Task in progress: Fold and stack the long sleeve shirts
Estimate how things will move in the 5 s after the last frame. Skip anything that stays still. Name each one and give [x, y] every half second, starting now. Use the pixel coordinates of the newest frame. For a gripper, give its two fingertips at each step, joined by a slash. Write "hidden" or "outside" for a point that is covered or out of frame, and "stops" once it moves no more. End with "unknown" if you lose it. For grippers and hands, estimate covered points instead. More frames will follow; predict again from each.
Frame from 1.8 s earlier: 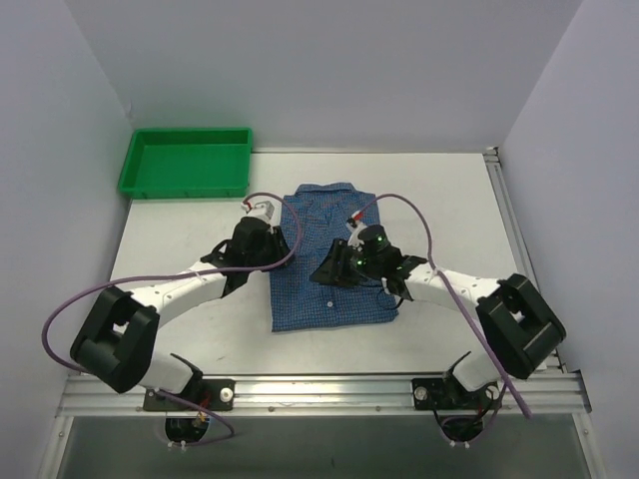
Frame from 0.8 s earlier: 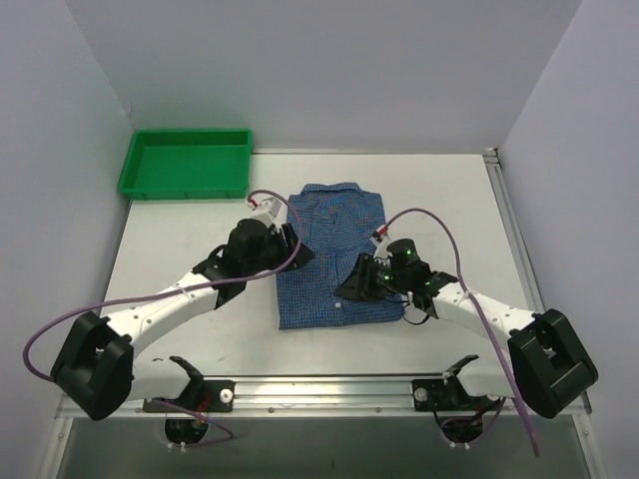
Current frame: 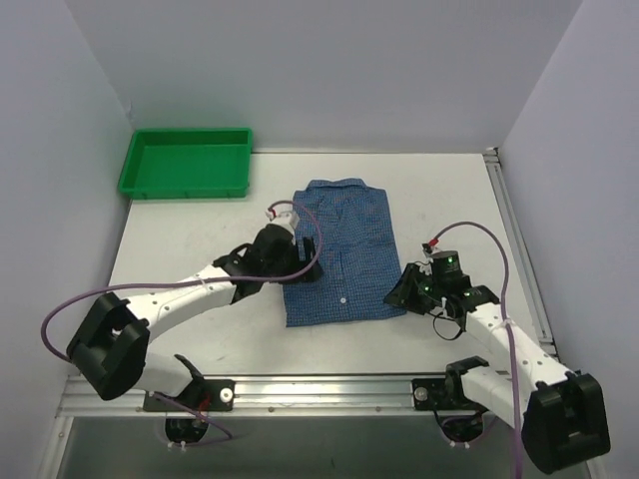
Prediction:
blue checked shirt: [343, 254] [343, 254] [331, 257] [315, 283] [315, 285] [314, 283] [309, 277] [305, 272] stops
robot's left gripper: [296, 274]/[323, 273] [304, 220]/[324, 222] [287, 243]/[297, 241] [279, 312]/[294, 304] [290, 316]/[312, 310] [302, 327]/[306, 326] [295, 307]/[316, 305] [334, 288]/[363, 311] [365, 304]/[384, 330] [378, 317]/[383, 323] [371, 312]/[372, 313]
robot's right gripper: [384, 302]/[390, 304] [365, 302]/[375, 303] [372, 297]/[375, 298] [373, 230]/[377, 230] [357, 274]/[370, 273] [370, 298]/[382, 298] [370, 273]/[382, 274] [420, 261]/[438, 274] [413, 277]/[434, 298] [412, 279]/[431, 301] [383, 278]/[398, 299]

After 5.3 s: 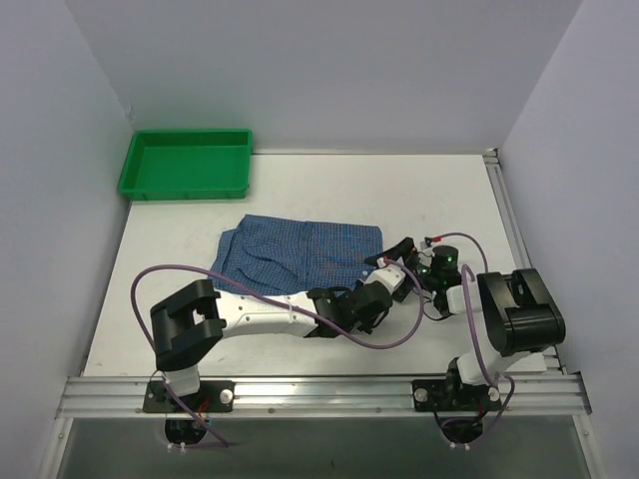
blue checked shirt: [303, 269] [303, 269] [312, 278] [332, 283] [348, 282] [363, 278] [354, 287] [347, 290] [344, 290] stops
robot's left gripper: [372, 311]/[373, 312] [372, 307]/[374, 309] [341, 279]/[372, 294] [249, 271]/[277, 268] [265, 290]/[275, 287] [295, 298]/[300, 297] [300, 304]/[305, 302] [300, 305]/[305, 302] [300, 305]/[305, 302] [291, 307]/[305, 299] [286, 299]/[309, 288]
robot's right gripper: [365, 265]/[374, 285] [354, 273]/[358, 281] [365, 284]/[366, 285] [389, 282]/[391, 283] [402, 274]/[404, 274] [407, 255]/[410, 255] [370, 255]/[372, 254] [330, 280]/[338, 276] [321, 277]/[326, 275] [304, 273]/[326, 266] [353, 273]/[372, 273]

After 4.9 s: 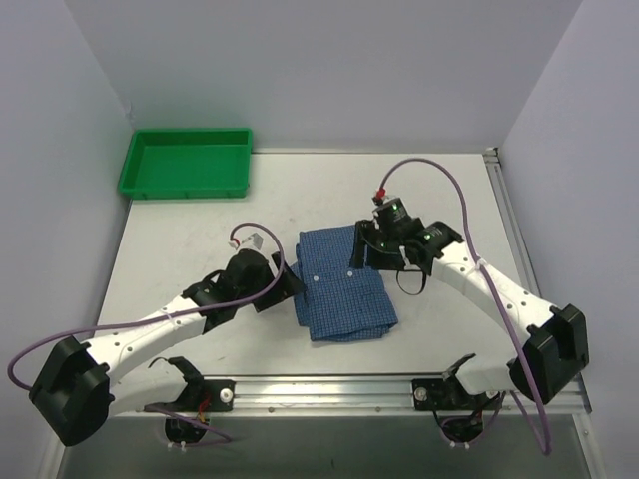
blue checked shirt: [343, 285] [343, 285] [342, 285] [341, 287] [339, 287] [334, 287] [332, 287] [332, 287] [327, 286] [320, 285] [318, 290]
robot's left gripper: [283, 298]/[306, 286] [300, 312]/[319, 303] [310, 327]/[315, 324] [295, 302]/[311, 290] [294, 253]/[306, 243] [288, 262]/[291, 260] [277, 258]/[290, 249] [318, 334]/[327, 332] [297, 321]/[311, 315] [295, 293]/[308, 286] [283, 286]/[295, 280]
robot's right gripper: [351, 266]/[370, 266] [360, 297]/[374, 299] [367, 306]/[379, 309] [365, 287]/[378, 290] [357, 272]/[370, 274] [359, 282]/[372, 284] [359, 287]/[371, 289] [363, 315]/[370, 317] [367, 291]/[374, 293] [340, 236]/[346, 237] [344, 290]/[351, 291]

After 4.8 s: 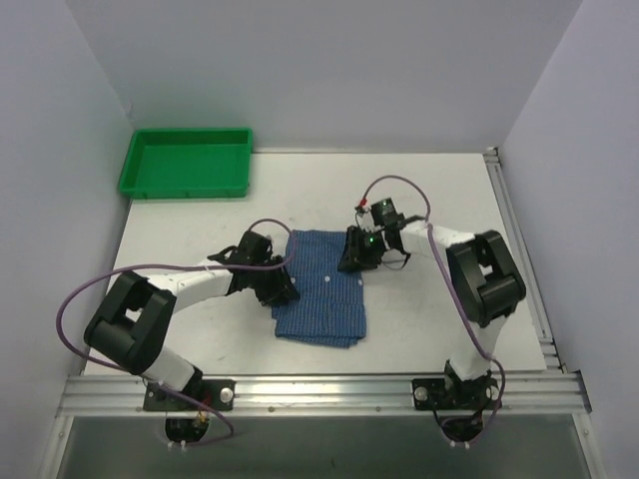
blue checked shirt: [321, 287] [314, 296] [316, 297] [315, 280] [313, 267] [313, 267] [313, 267] [311, 267] [308, 267] [307, 267] [317, 267]
robot's left gripper: [286, 303]/[299, 296] [275, 238]/[294, 232] [254, 318]/[276, 308] [277, 289]/[279, 288] [249, 255]/[273, 247] [323, 280]/[354, 299] [345, 292]/[361, 313] [343, 296]/[343, 296] [344, 296]/[344, 296] [345, 288]/[345, 288] [347, 297]/[347, 297]
robot's right gripper: [339, 271]/[346, 272] [332, 305]/[339, 306] [359, 295]/[366, 297] [355, 297]/[361, 300] [354, 282]/[369, 288] [400, 274]/[425, 288] [411, 285]/[437, 303] [398, 287]/[420, 308] [359, 269]/[375, 289] [334, 265]/[349, 284] [330, 265]/[339, 278]

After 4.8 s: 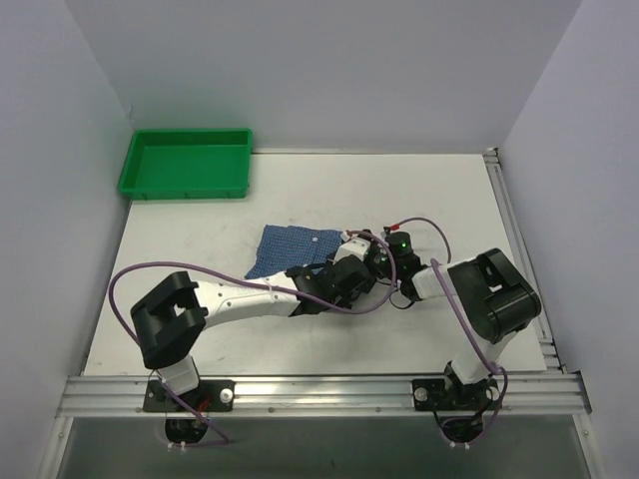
blue checked shirt: [308, 267] [334, 267] [361, 266] [476, 249] [427, 264] [392, 261] stops
robot's left gripper: [347, 292]/[347, 292] [339, 298]/[354, 303] [265, 248]/[295, 249] [225, 258]/[254, 254] [216, 258]/[245, 252] [213, 258]/[241, 250] [243, 261]/[268, 253] [299, 267]/[318, 261] [314, 263]/[327, 258] [325, 262]/[332, 258] [328, 261]/[331, 260]
robot's right gripper: [328, 261]/[341, 279] [341, 280]/[341, 280] [392, 255]/[393, 255] [476, 208]/[477, 207] [381, 262]/[381, 261] [339, 284]/[348, 268] [344, 260]/[355, 256] [345, 311]/[355, 310] [333, 247]/[348, 247] [331, 242]/[345, 243] [330, 244]/[342, 245]

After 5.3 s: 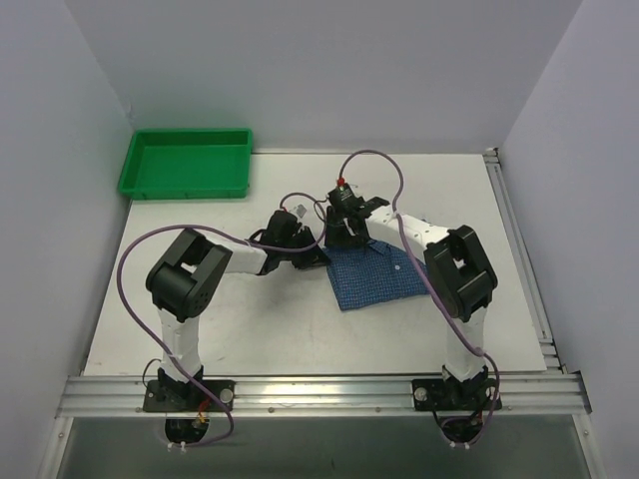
blue checked shirt: [390, 262] [390, 262] [390, 262] [390, 262] [390, 262] [384, 264] [369, 266] [366, 261] [390, 230] [428, 197] [451, 177]
robot's left gripper: [329, 262]/[331, 261] [329, 262]/[331, 262] [329, 262]/[331, 262] [322, 264]/[331, 261] [314, 250]/[334, 247] [328, 265]/[345, 263] [271, 240]/[302, 235] [216, 253]/[246, 243] [210, 253]/[238, 241] [208, 259]/[235, 245] [208, 259]/[234, 245]
robot's right gripper: [329, 246]/[340, 246] [335, 250]/[335, 250] [330, 246]/[330, 246] [324, 246]/[336, 245] [402, 251]/[415, 255] [423, 280]/[434, 290] [392, 284]/[409, 307] [377, 273]/[383, 288] [421, 238]/[421, 240] [472, 210]/[471, 212] [454, 174]/[449, 192]

